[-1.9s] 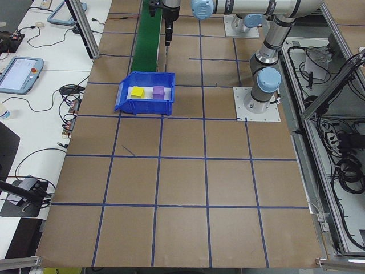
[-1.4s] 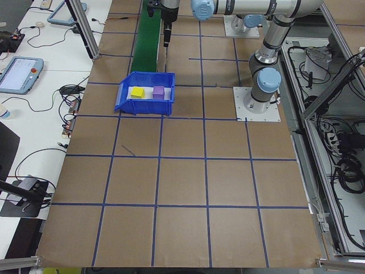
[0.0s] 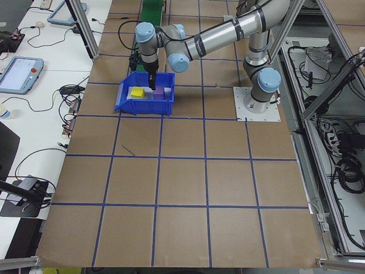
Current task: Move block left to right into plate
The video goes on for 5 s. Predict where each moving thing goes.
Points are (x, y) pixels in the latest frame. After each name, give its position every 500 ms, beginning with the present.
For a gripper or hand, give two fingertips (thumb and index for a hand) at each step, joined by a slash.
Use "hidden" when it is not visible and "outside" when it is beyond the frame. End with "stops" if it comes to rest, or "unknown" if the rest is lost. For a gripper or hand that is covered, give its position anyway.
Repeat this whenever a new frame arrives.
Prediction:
purple block: (159, 92) (159, 92) (159, 92) (158, 92) (157, 92) (152, 80) (147, 65) (144, 56) (144, 56) (145, 56) hidden
robot's left gripper: (153, 89)/(154, 76) (159, 92)/(159, 80) (156, 95)/(156, 83) (155, 97)/(156, 87) (154, 93)/(154, 91) (147, 69)/(147, 67) (145, 47)/(146, 45) (141, 56)/(141, 55) (140, 65)/(144, 53) (137, 62)/(140, 50) (127, 86)/(133, 74)

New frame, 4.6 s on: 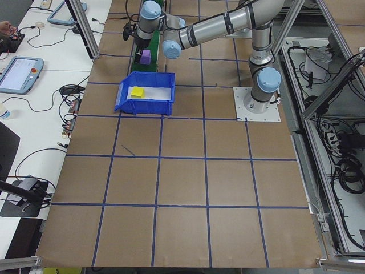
purple block: (145, 56) hidden hidden hidden hidden (147, 38) hidden hidden hidden hidden hidden
yellow block: (137, 93) (137, 93) (137, 93) (137, 93) (137, 93) (137, 93) (135, 84) (132, 72) (134, 64) (138, 58) (139, 58)
robot's left gripper: (135, 64)/(139, 52) (128, 87)/(133, 75) (130, 90)/(135, 78) (131, 89)/(136, 76) (131, 94)/(135, 81) (133, 98)/(137, 85) (135, 96)/(137, 91) (130, 79)/(131, 75) (134, 54)/(136, 51) (138, 57)/(140, 53) (138, 62)/(140, 58)
robot's right gripper: outside outside outside outside outside outside outside (171, 12)/(173, 4) (169, 15)/(171, 6) (160, 12)/(162, 5) (151, 5)/(154, 0)

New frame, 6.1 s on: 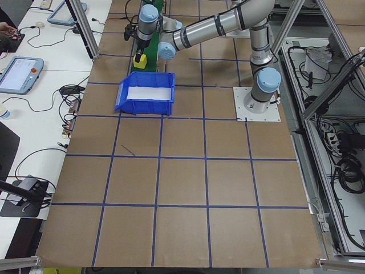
yellow block: (140, 61) (140, 56) (141, 53) (141, 49) (142, 46) (143, 43) (143, 39) (144, 36) (144, 33) (145, 30) (145, 27)
robot's left gripper: (137, 61)/(141, 49) (149, 56)/(153, 45) (169, 52)/(171, 40) (169, 50)/(171, 38) (166, 47)/(169, 35) (169, 48)/(171, 35) (175, 49)/(176, 37) (176, 49)/(176, 37) (176, 51)/(176, 39) stops
robot's right gripper: (151, 5)/(153, 2) (148, 2)/outside (146, 6)/(150, 3) (149, 12)/(152, 8) (152, 12)/(153, 10) (152, 5)/(153, 2) outside outside outside outside outside

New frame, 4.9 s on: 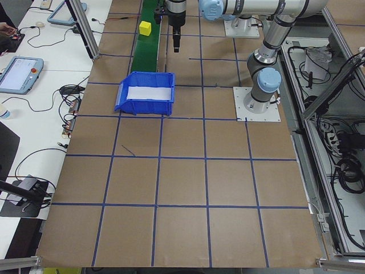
yellow block: (145, 28) (145, 25) (146, 22) (146, 20) (147, 17) (147, 15) (148, 11) (150, 7) (151, 3) hidden hidden
robot's right gripper: outside outside outside (148, 1)/outside (145, 5)/(147, 0) (144, 10)/(147, 5) (146, 15)/(148, 11) (147, 15)/(148, 12) (150, 7)/(150, 4) outside outside

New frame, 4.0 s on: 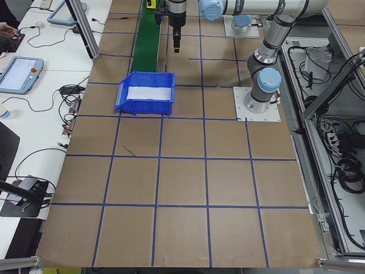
robot's right gripper: (150, 6)/(151, 2) outside outside outside outside outside outside outside outside outside outside

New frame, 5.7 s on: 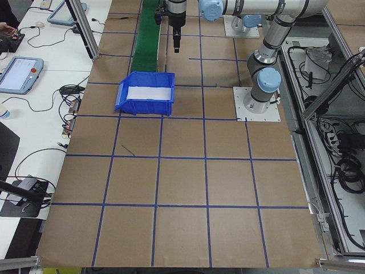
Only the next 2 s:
human hand: (10, 26)/(16, 30) (8, 25)/(12, 29) (7, 24)/(9, 29) (6, 24)/(7, 28) (7, 25)/(12, 30)

